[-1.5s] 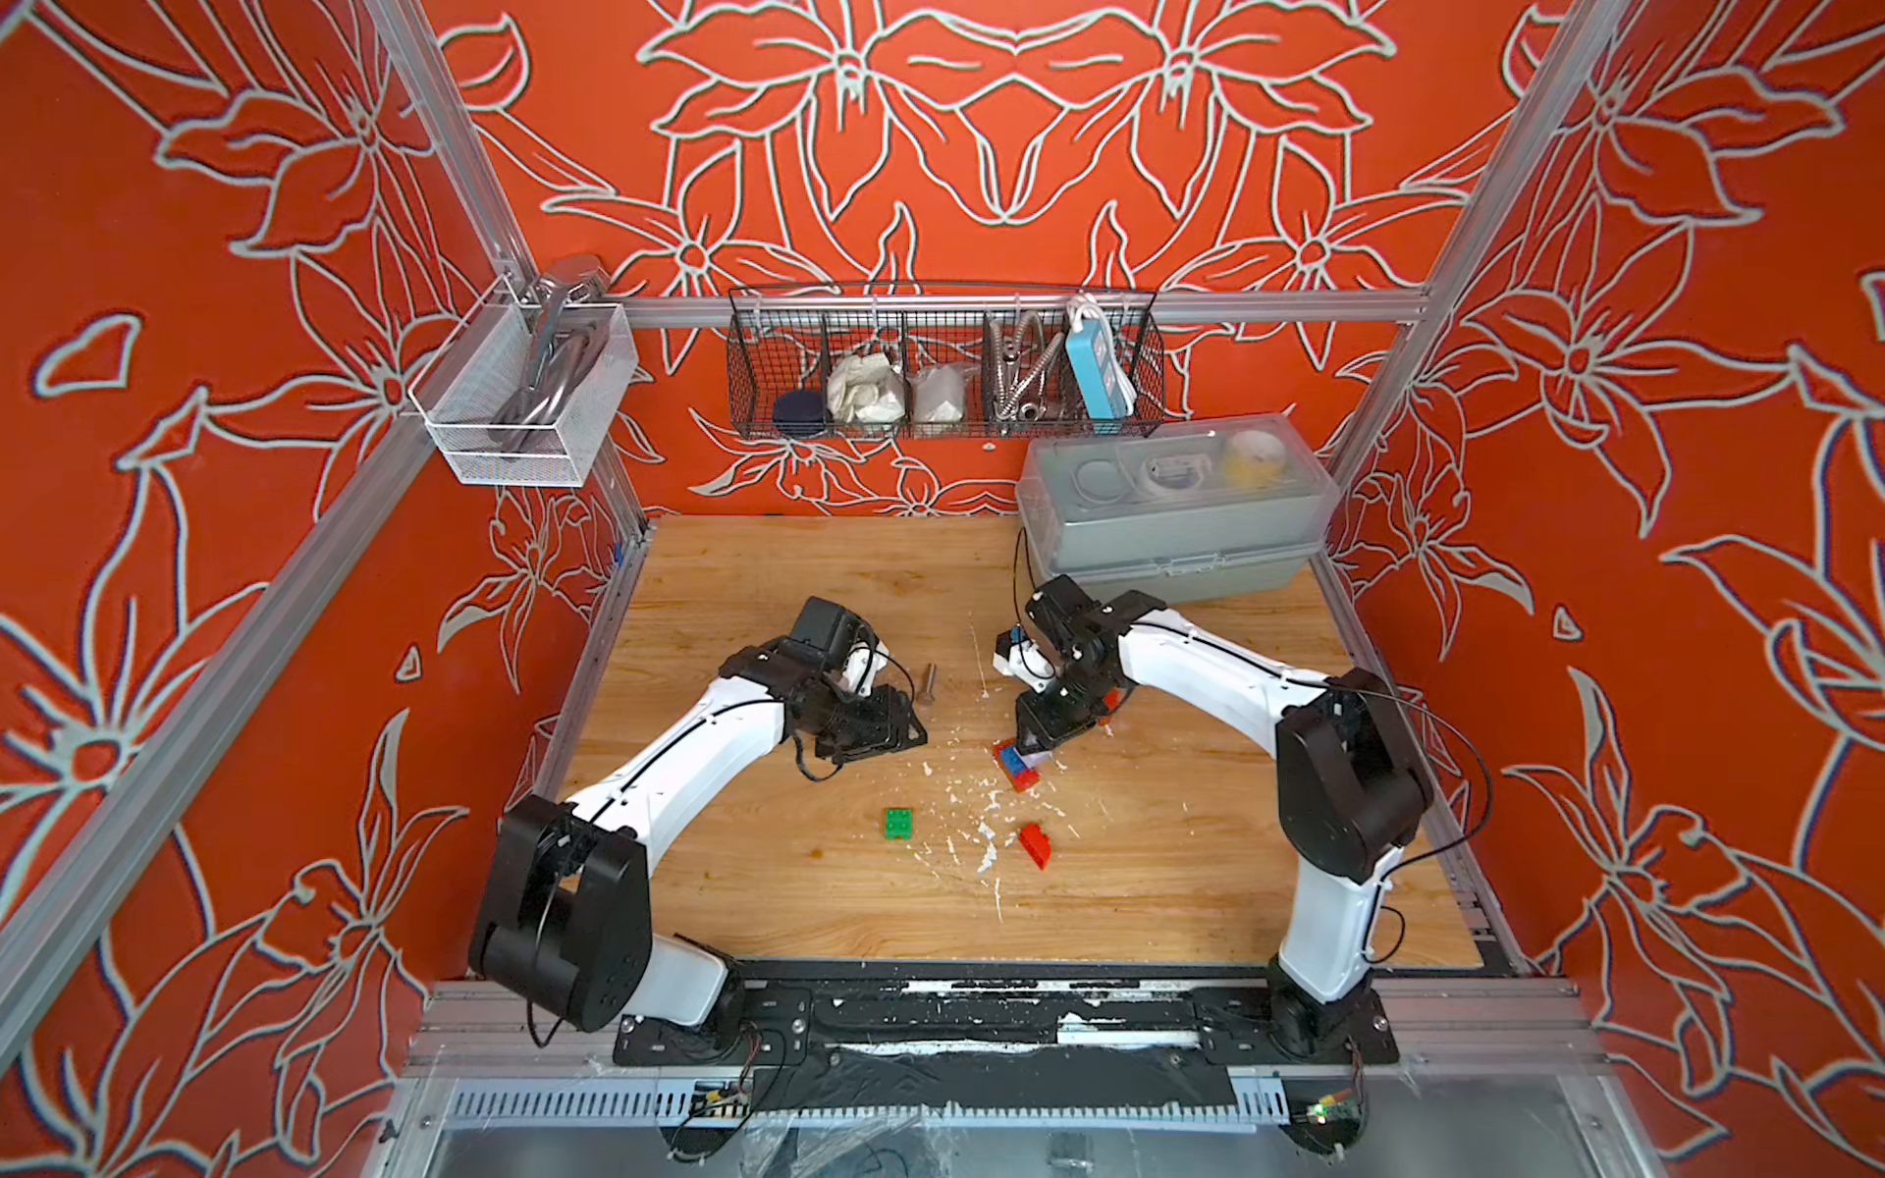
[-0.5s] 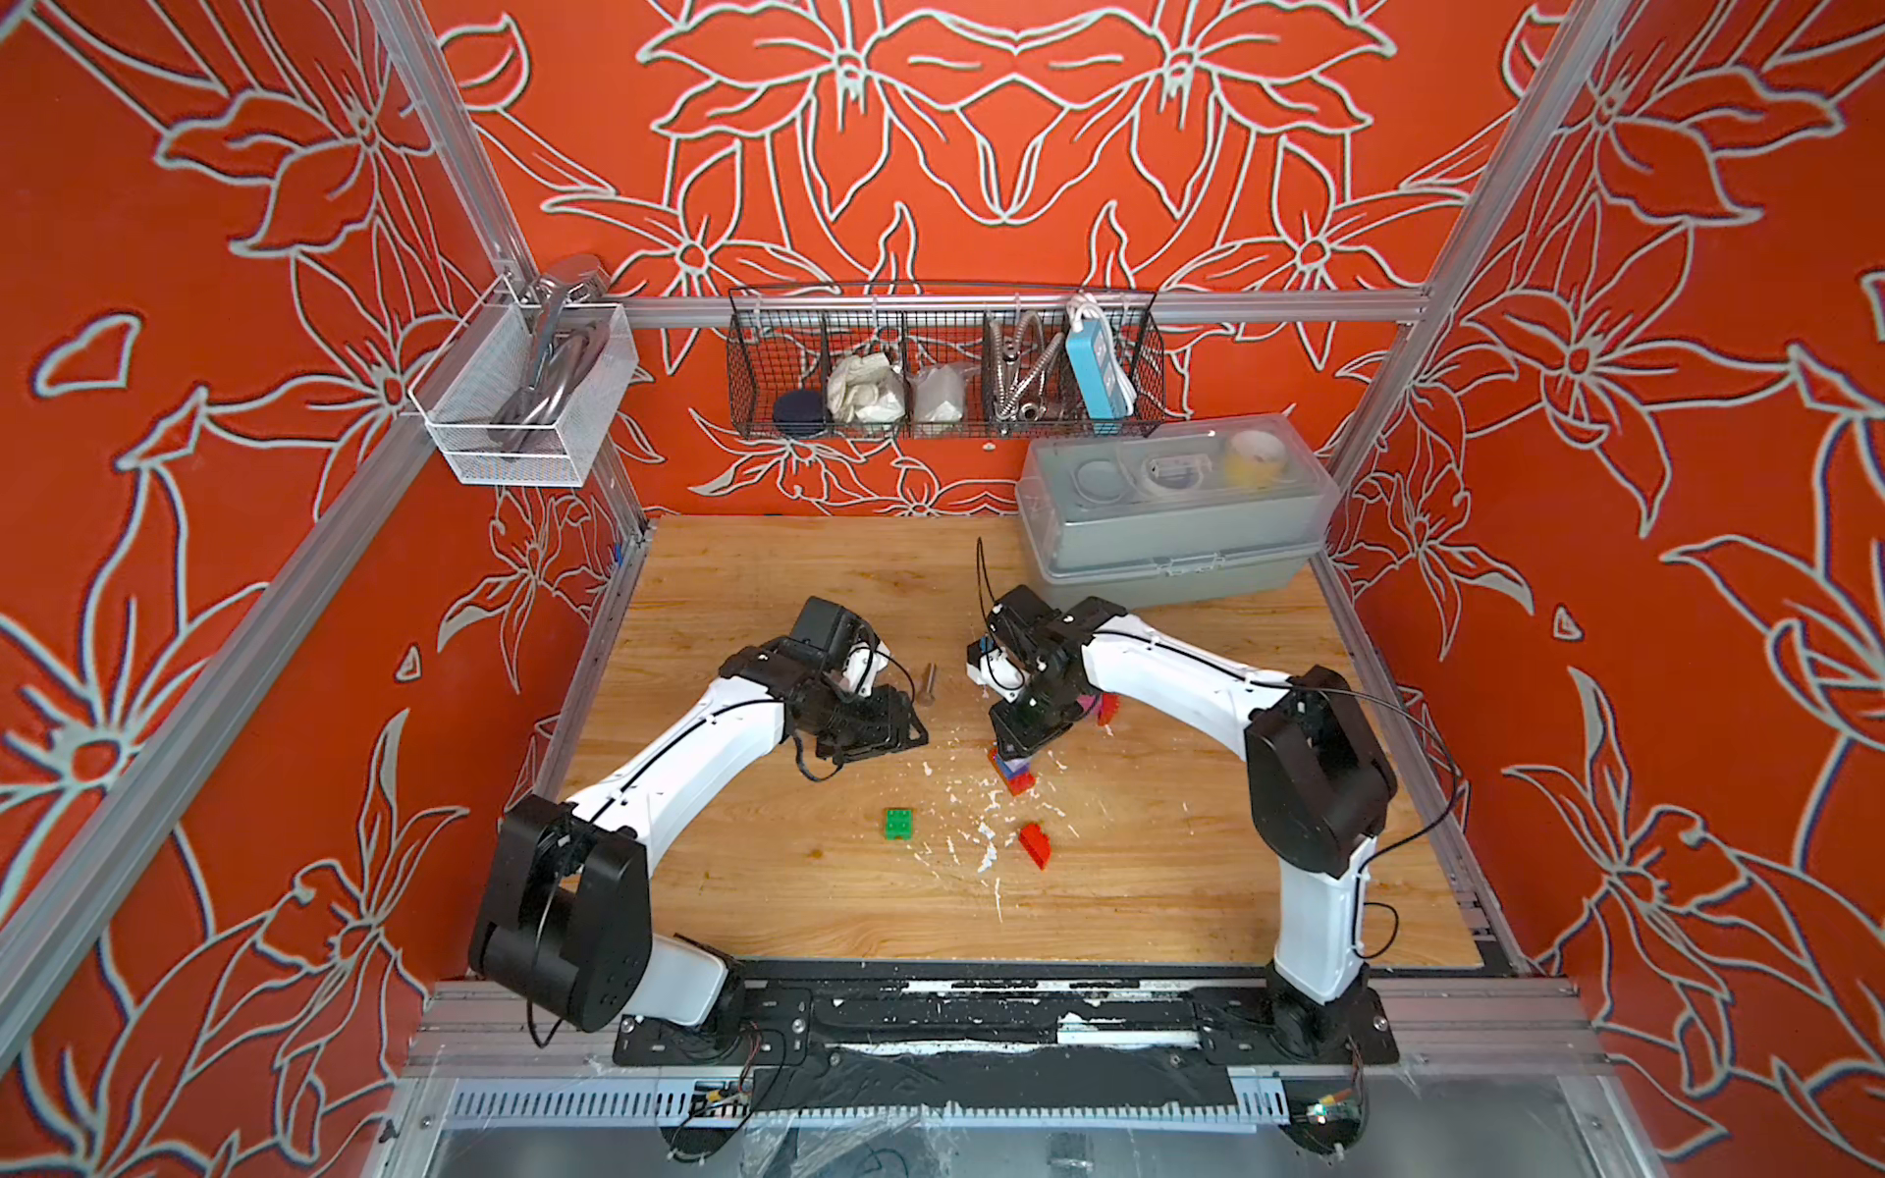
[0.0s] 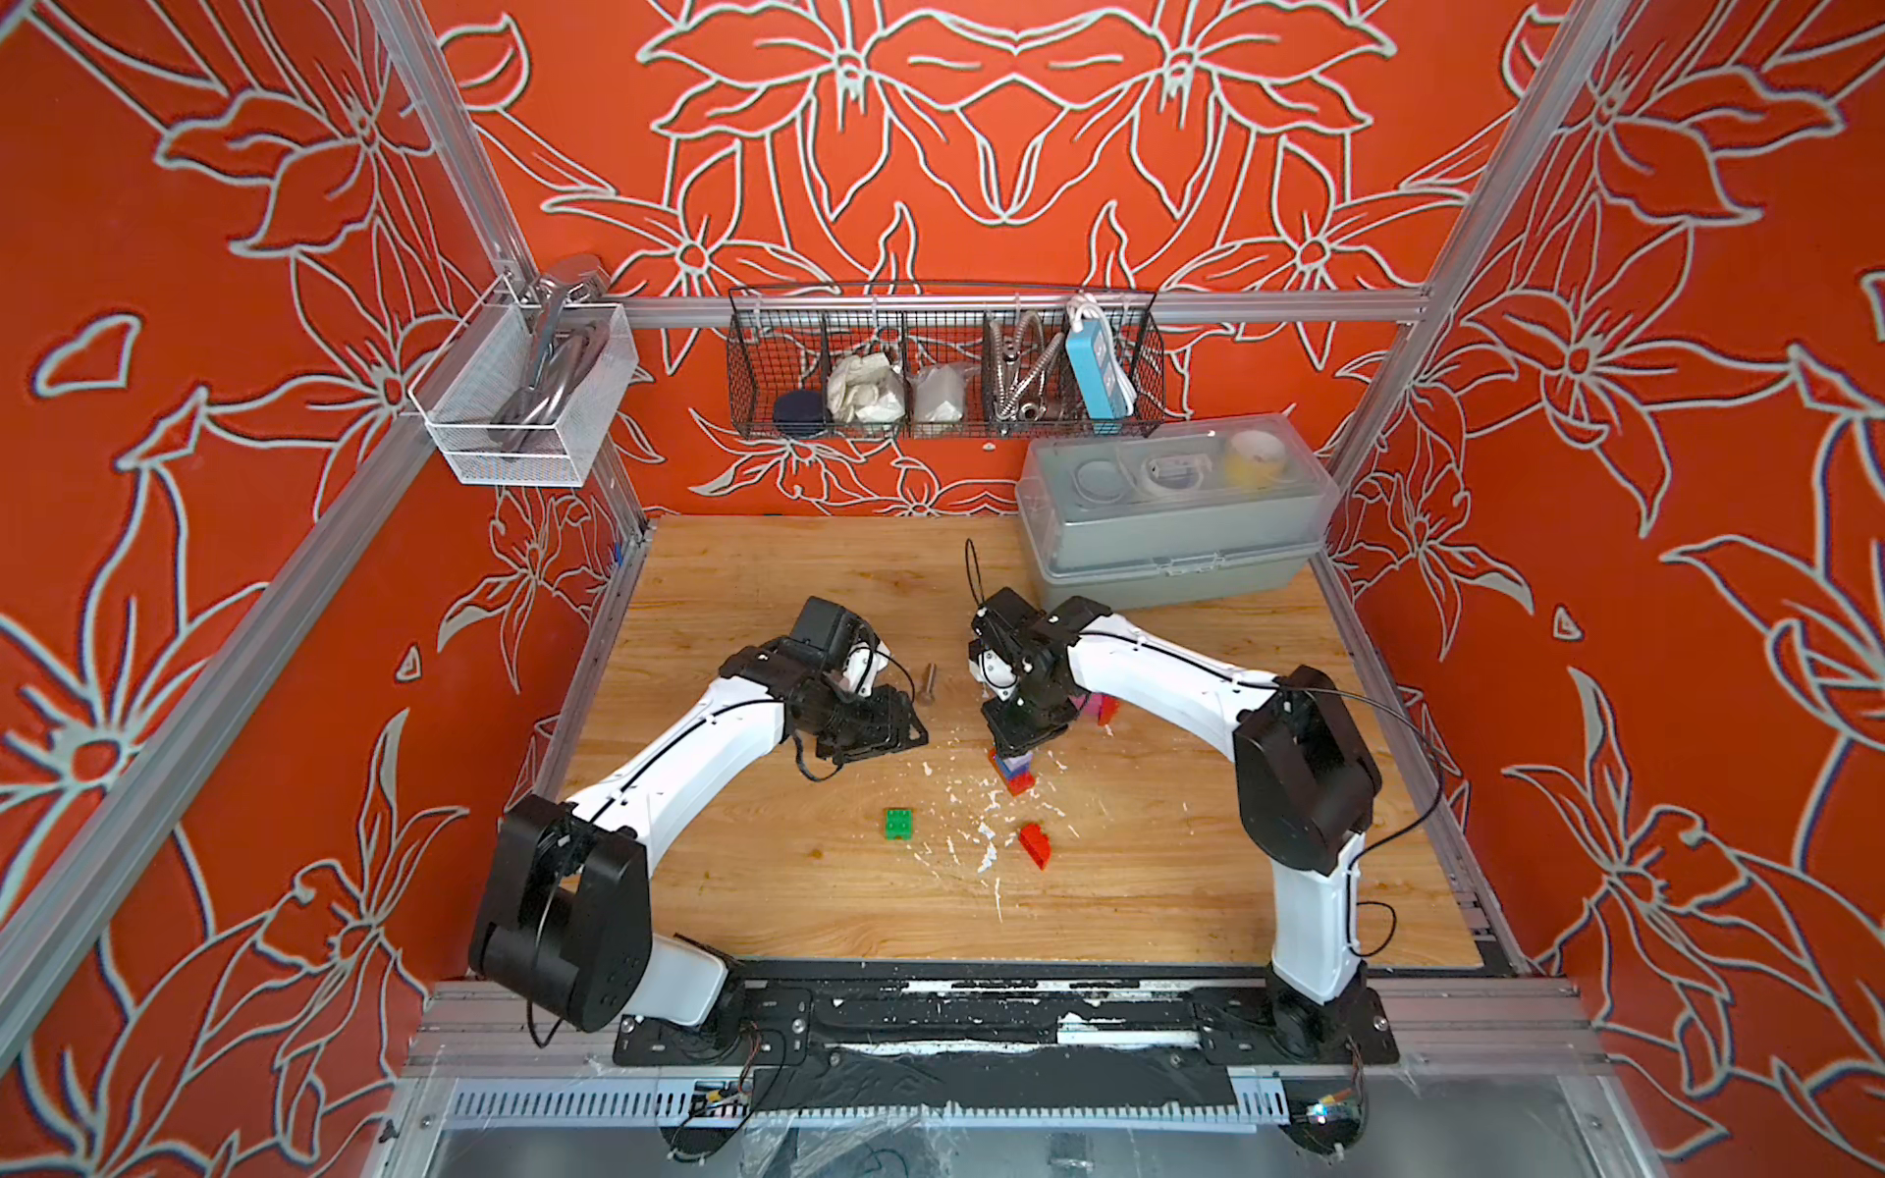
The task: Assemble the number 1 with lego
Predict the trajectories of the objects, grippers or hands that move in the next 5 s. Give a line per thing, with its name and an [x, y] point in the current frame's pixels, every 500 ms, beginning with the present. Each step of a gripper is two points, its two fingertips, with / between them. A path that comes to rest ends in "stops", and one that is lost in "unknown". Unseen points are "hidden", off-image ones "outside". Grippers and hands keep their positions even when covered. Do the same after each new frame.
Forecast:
green lego brick: [898, 822] [898, 822] [898, 822] [898, 822] [898, 822] [898, 822] [911, 822] [924, 822] stops
robot's left gripper: [889, 748]/[926, 740] [889, 748]/[926, 740] [889, 748]/[926, 739] [889, 748]/[926, 739] [888, 748]/[926, 739] [882, 779]/[924, 773] [872, 818]/[885, 815] [875, 823]/[882, 821] [914, 824]/[920, 822] [843, 778]/[878, 764] [825, 796]/[861, 781]
robot's right gripper: [1003, 753]/[1022, 743] [1001, 754]/[1022, 745] [1003, 752]/[1024, 743] [997, 758]/[1017, 749] [1000, 756]/[1020, 747] [1003, 751]/[1041, 735] [1019, 782]/[1042, 771] [979, 794]/[1007, 781] [976, 798]/[1012, 783] [935, 822]/[979, 807] [912, 819]/[950, 812]

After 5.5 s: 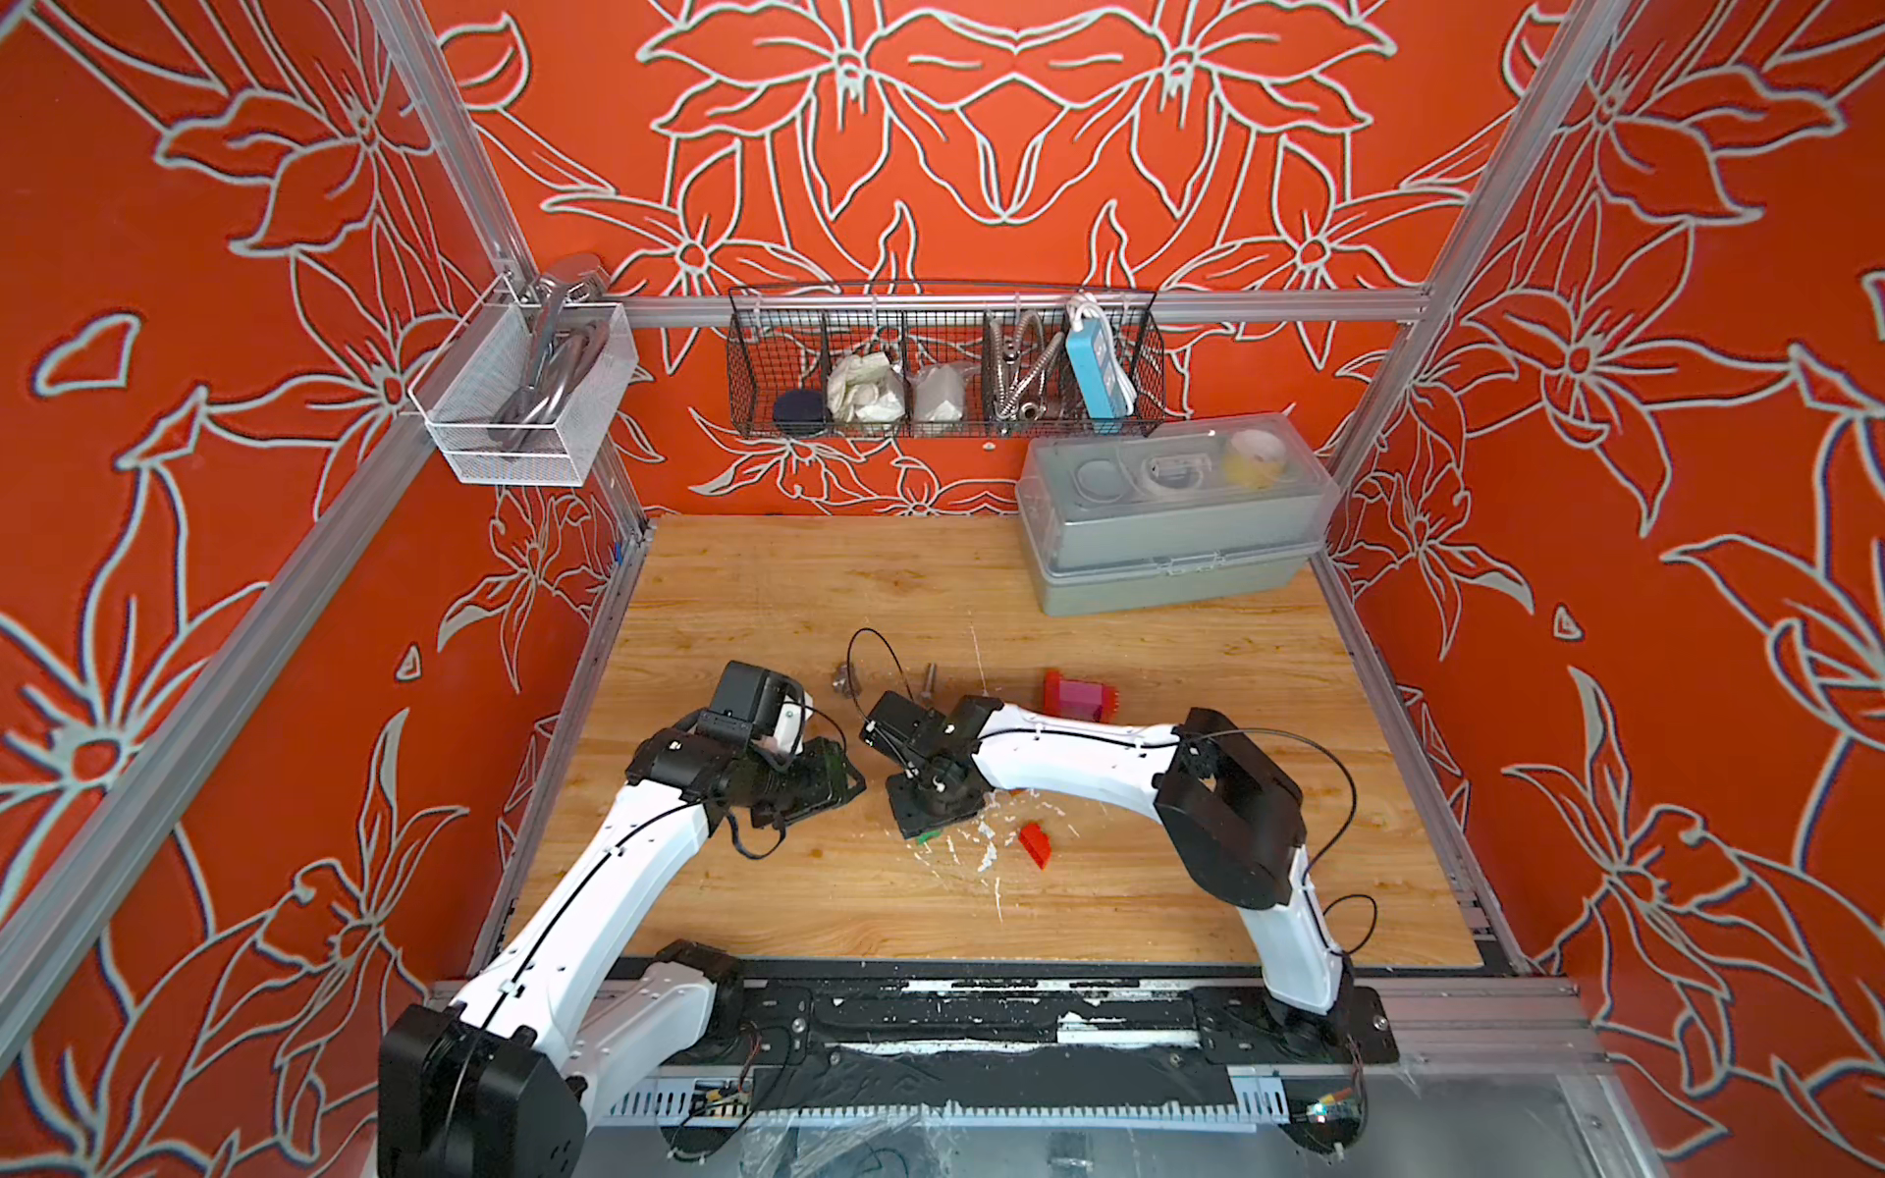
green lego brick: [925, 830] [925, 830] [982, 767] [1005, 743] stops
robot's left gripper: [828, 800]/[863, 785] [828, 800]/[864, 785] [859, 802]/[892, 791] [895, 778]/[926, 768] [904, 776]/[935, 766] [908, 775]/[937, 765] [910, 773]/[939, 764] [911, 773]/[941, 763] [911, 770]/[941, 760] [911, 780]/[939, 772] [972, 839]/[991, 838]
robot's right gripper: [905, 824]/[936, 814] [921, 829]/[944, 820] [971, 764]/[994, 752] [1012, 742]/[1033, 729] [1007, 748]/[1027, 737] [1002, 752]/[1021, 742] [1001, 749]/[1020, 738] [995, 754]/[1015, 742] [994, 754]/[1017, 740] [1021, 764]/[1050, 750] [1056, 841]/[1071, 836]

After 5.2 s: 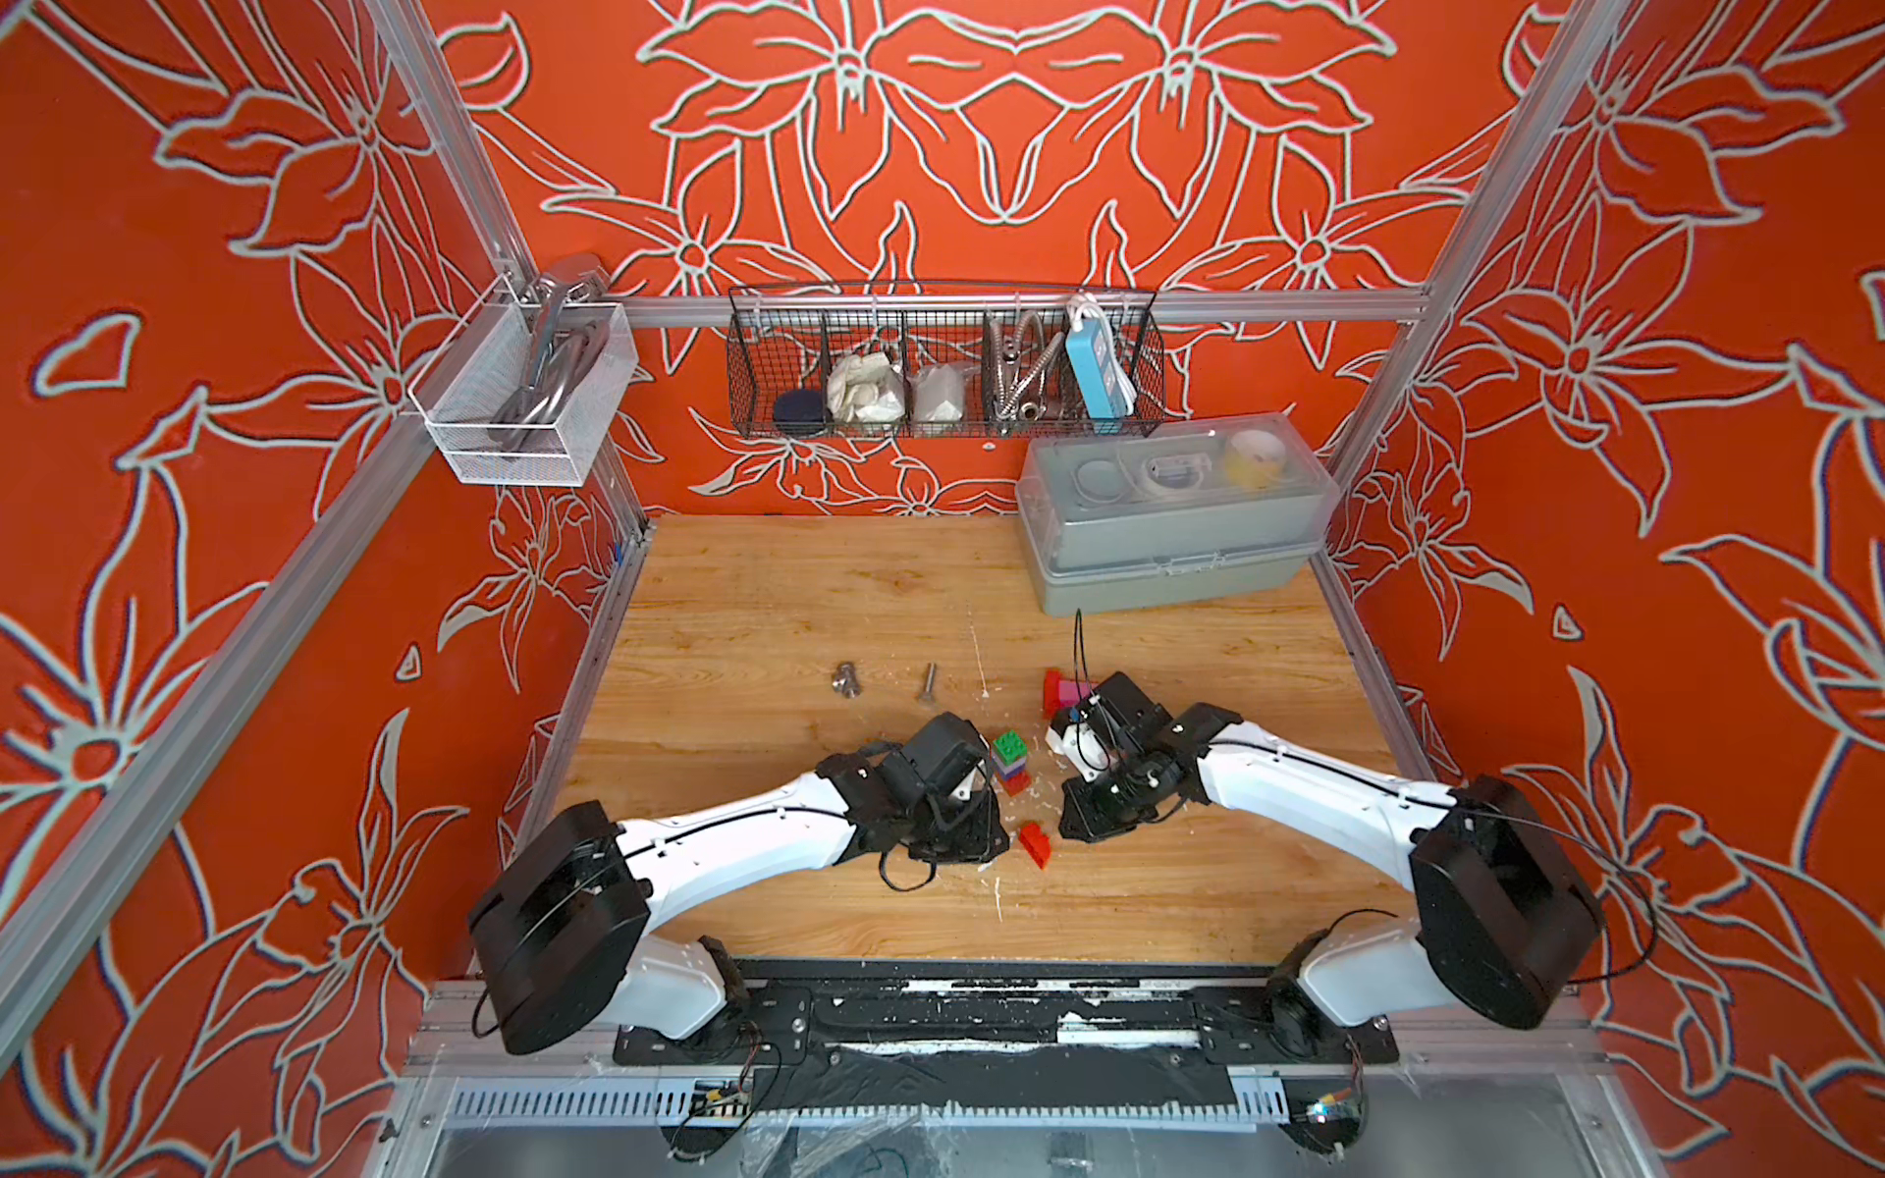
long red lego brick: [1034, 842] [1034, 842] [1035, 844] [1037, 845] [1034, 845] [1025, 845] [1025, 845] [1025, 847] [1025, 848] [1025, 839] [1028, 796]
robot's left gripper: [994, 846]/[1007, 846] [1033, 835]/[1035, 835] [1044, 837]/[1046, 837] [1038, 842]/[1040, 842] [1022, 852]/[1024, 852] [996, 864]/[998, 864] [937, 834]/[972, 828] [898, 839]/[935, 831] [887, 845]/[924, 837] [887, 847]/[924, 840] [895, 826]/[931, 818]
robot's right gripper: [1062, 833]/[1071, 830] [1055, 813]/[1056, 813] [1048, 824]/[1049, 824] [1046, 825]/[1047, 825] [1053, 825]/[1054, 824] [1046, 831]/[1076, 821] [1034, 841]/[1079, 825] [1010, 842]/[1055, 828] [1006, 839]/[1043, 830] [1013, 839]/[1036, 833] [1024, 773]/[1046, 764]

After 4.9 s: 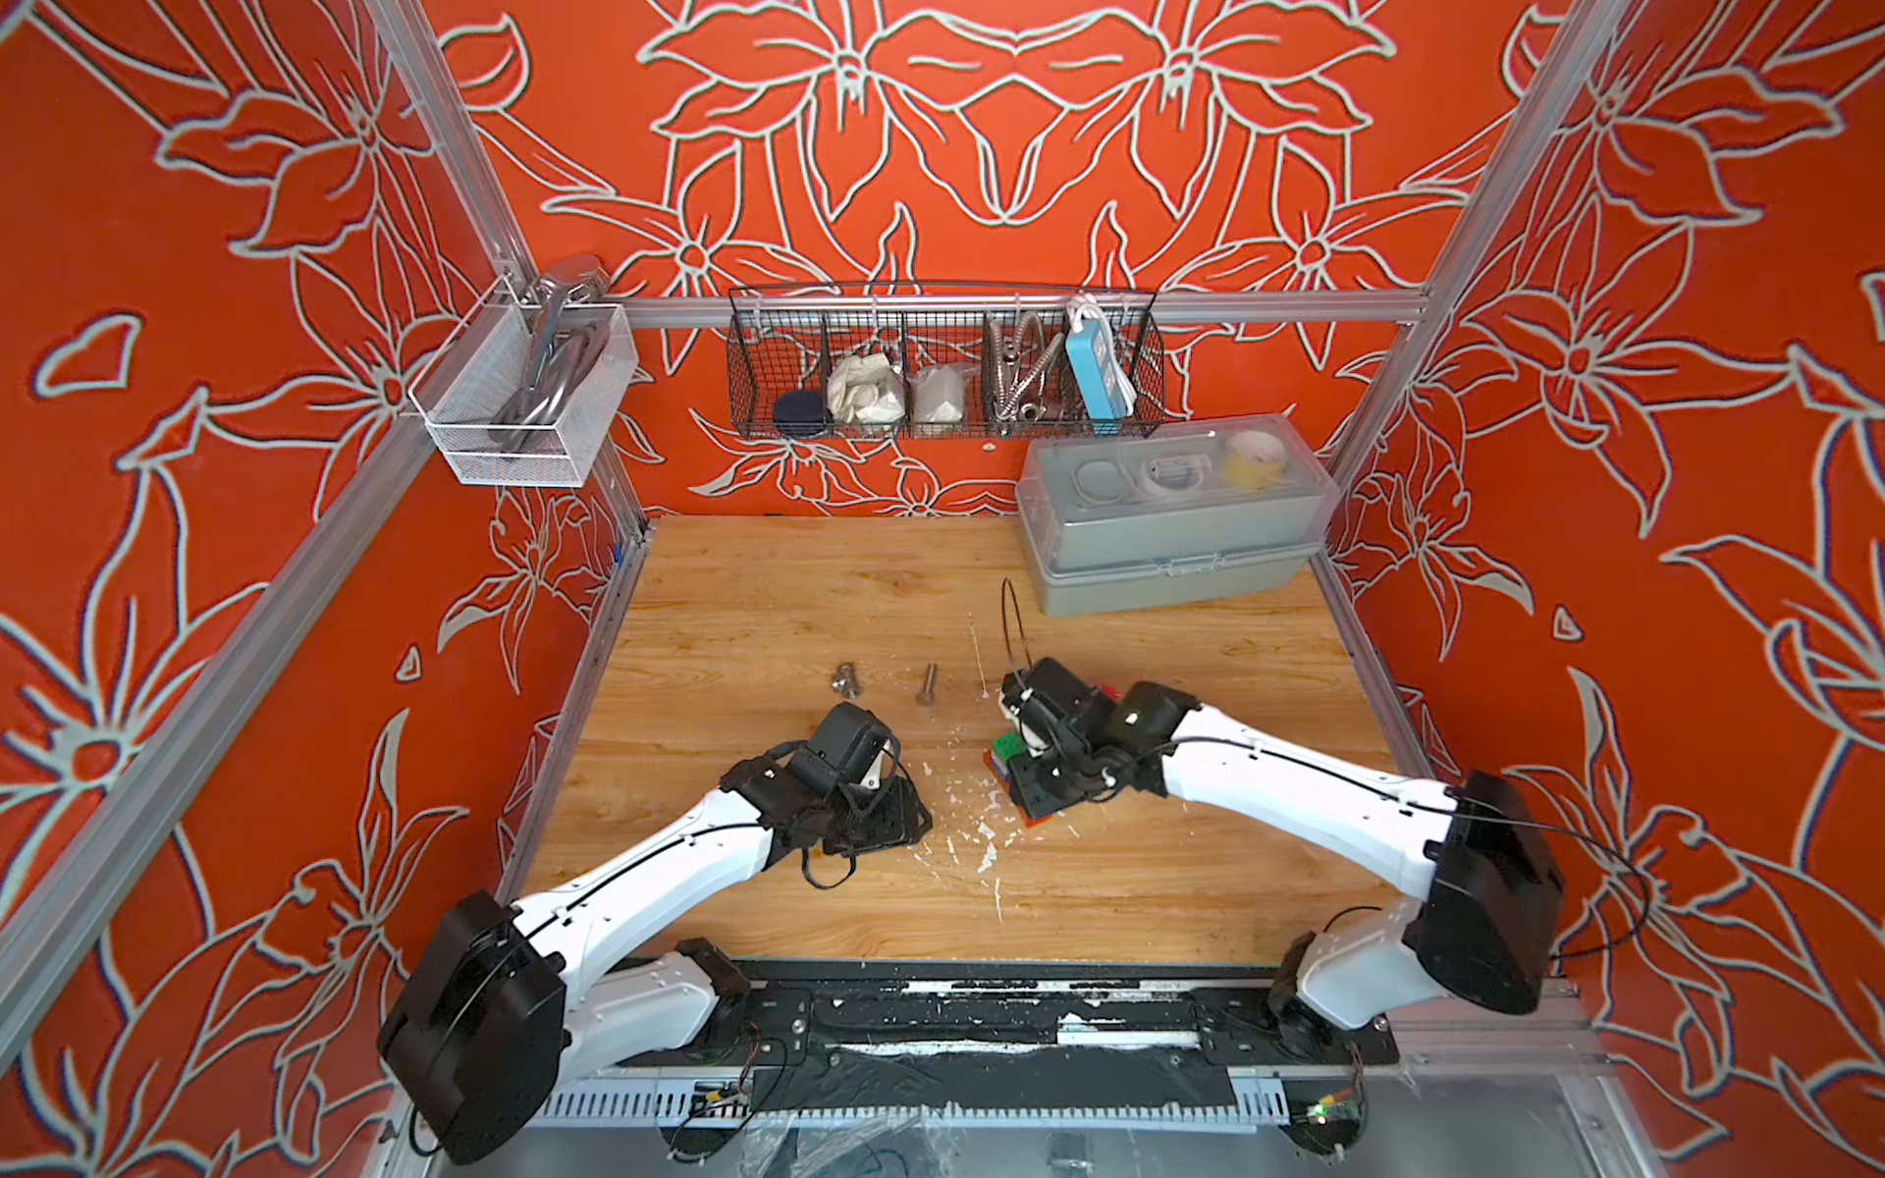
long red lego brick: [1028, 804] [1028, 763] stops
robot's right gripper: [1017, 793]/[1039, 785] [1012, 752]/[1029, 739] [1003, 742]/[1020, 730] [1001, 741]/[1019, 730] [1002, 742]/[1020, 731] [1001, 737]/[1019, 726] [1006, 741]/[1024, 731] stops

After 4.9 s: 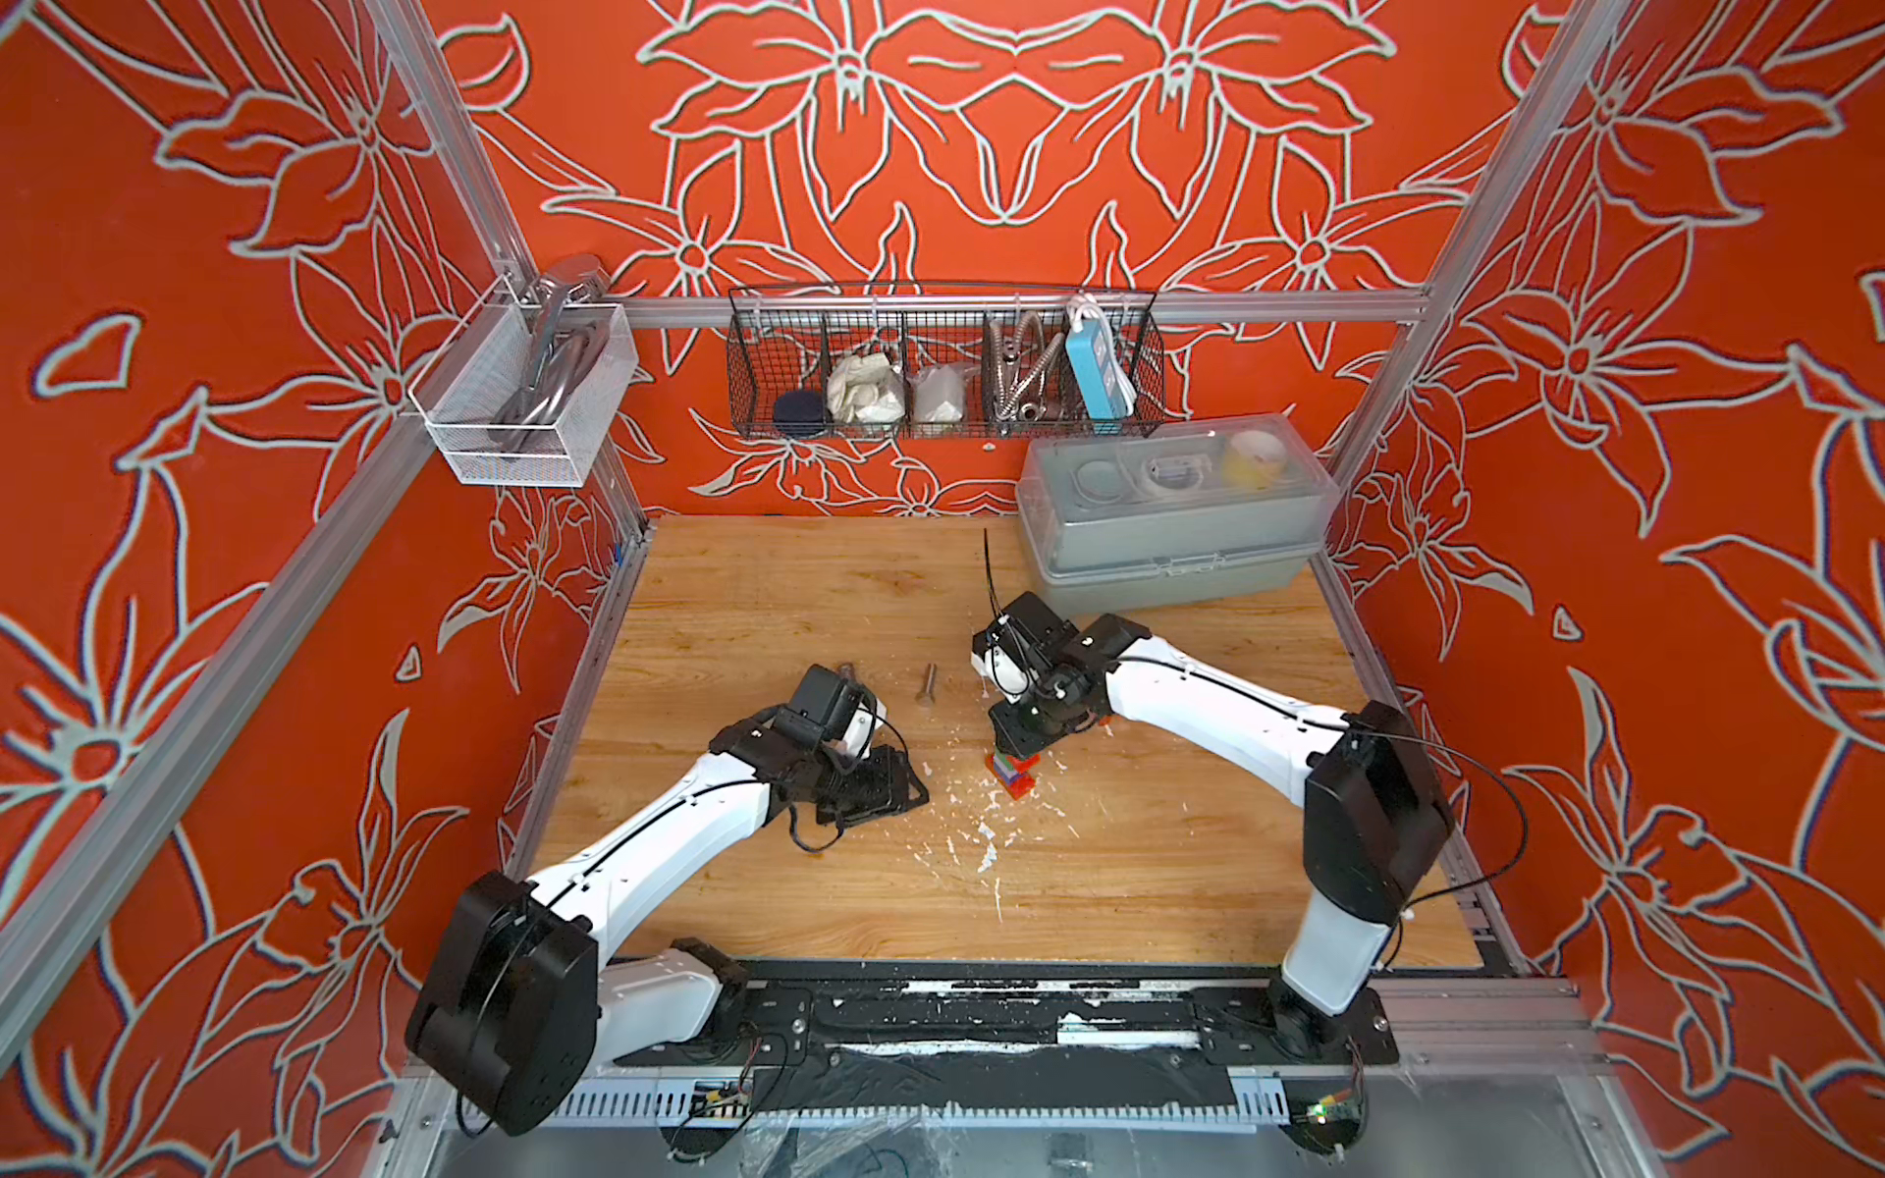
green lego brick: [1007, 748] [1007, 748] [1007, 748] [1007, 748] [1007, 748] [1007, 748] [1037, 748] [1084, 758] [1110, 769] stops
long red lego brick: [1022, 751] [1022, 751] [1022, 751] [1022, 751] [1022, 751] [1020, 749] [1050, 748] [1100, 759] [1128, 772] stops
lavender lego brick: [1010, 757] [1010, 757] [1010, 757] [1010, 757] [1010, 757] [1010, 757] [1035, 755] [1077, 762] stops
red and blue lego piece: [1010, 772] [1010, 772] [1010, 772] [1010, 772] [1010, 772] [1010, 772] [1029, 767] [1062, 771] [1082, 779] [1072, 775] [1066, 769]
robot's right gripper: [1006, 756]/[1024, 744] [1006, 756]/[1025, 745] [1004, 750]/[1024, 739] [1008, 752]/[1045, 733] [1001, 750]/[1035, 735] [1003, 757]/[1028, 746] [1021, 754]/[1043, 748] [1099, 751]/[1117, 756] [1120, 767]/[1135, 777] [1109, 756]/[1130, 772] [1102, 755]/[1122, 774]

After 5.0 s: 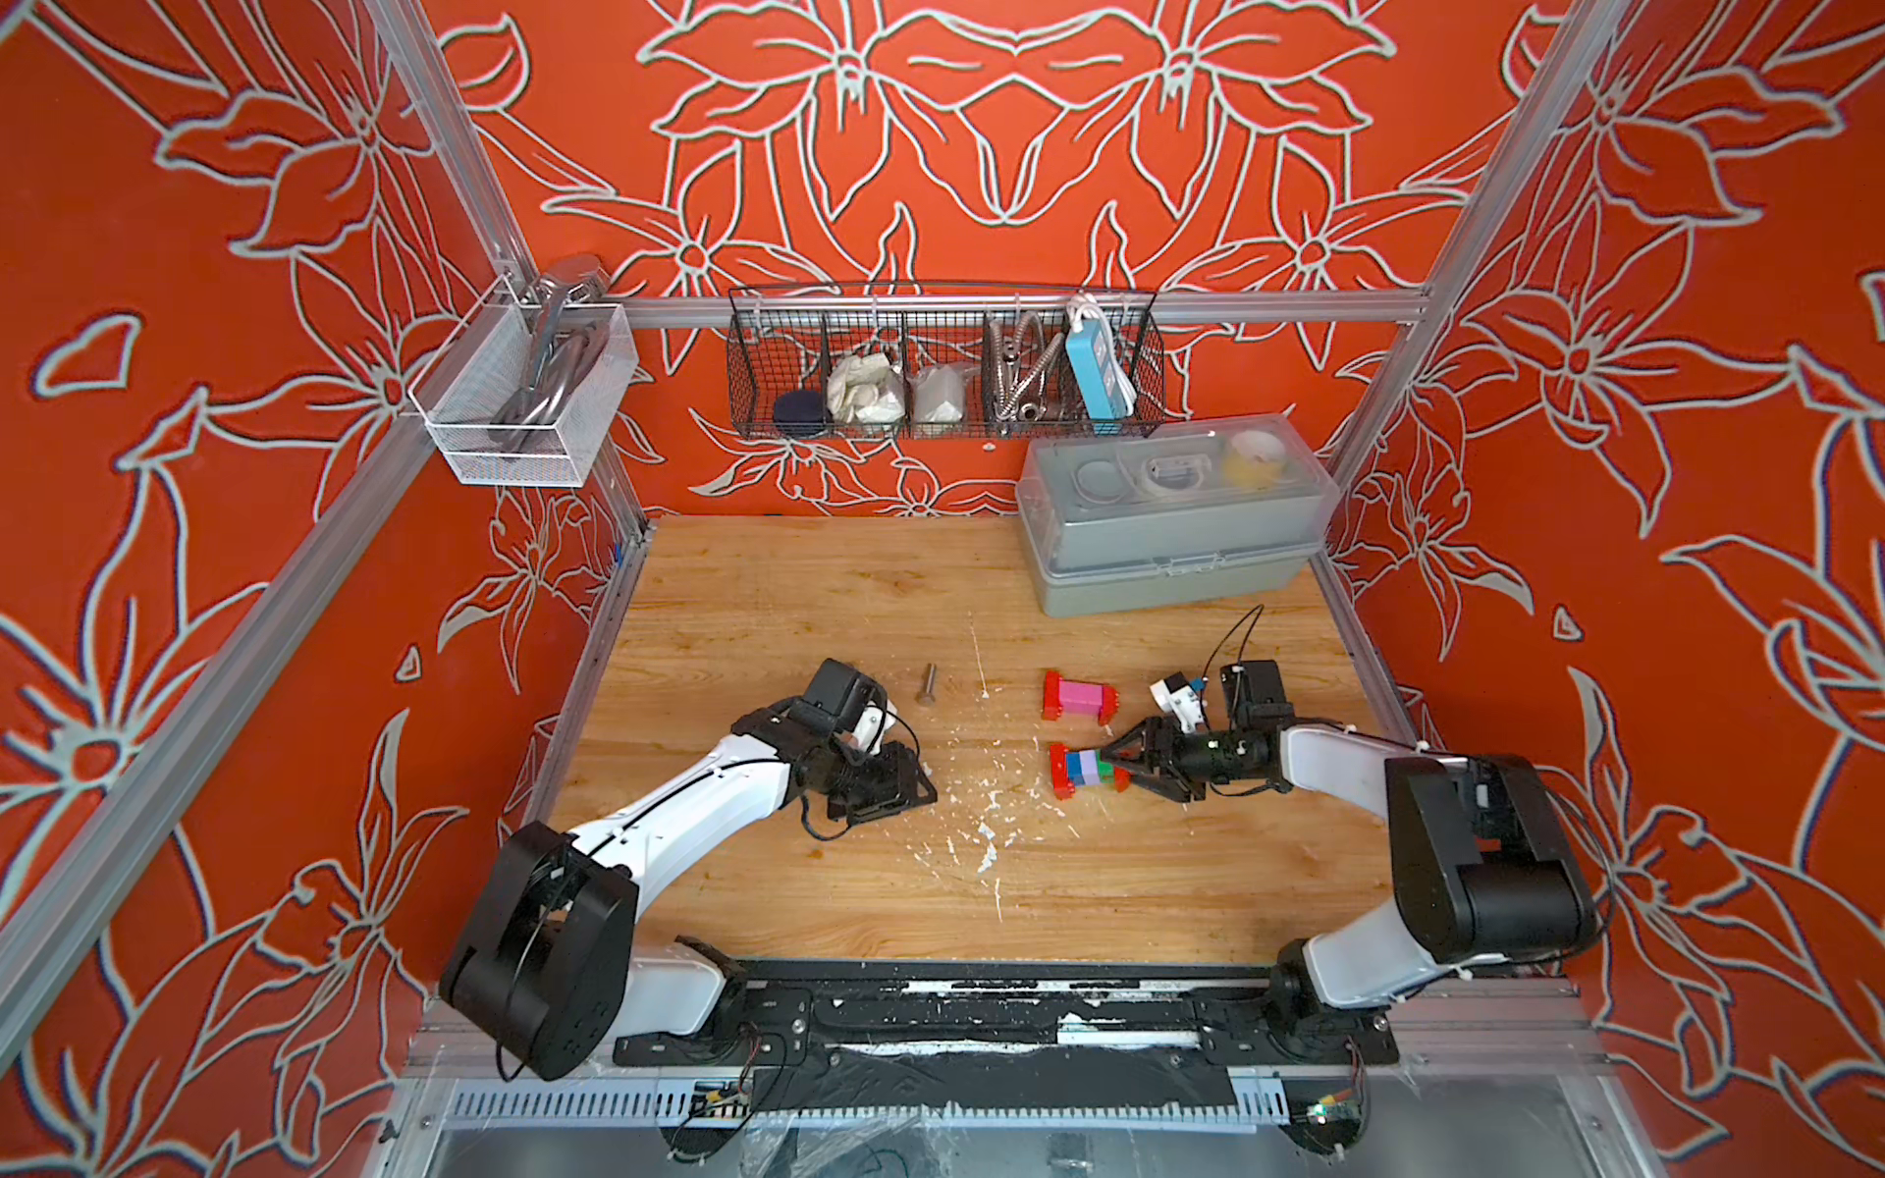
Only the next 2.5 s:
robot's left gripper: [902, 808]/[934, 797] [878, 763]/[913, 754] [733, 714]/[776, 701] [716, 714]/[761, 705] [732, 707]/[780, 701] [721, 703]/[791, 694]
robot's right gripper: [1102, 755]/[1122, 774] [1128, 750]/[1159, 771] [1224, 667]/[1273, 683] [1231, 698]/[1289, 702] [1210, 693]/[1281, 696] [1206, 689]/[1278, 690]

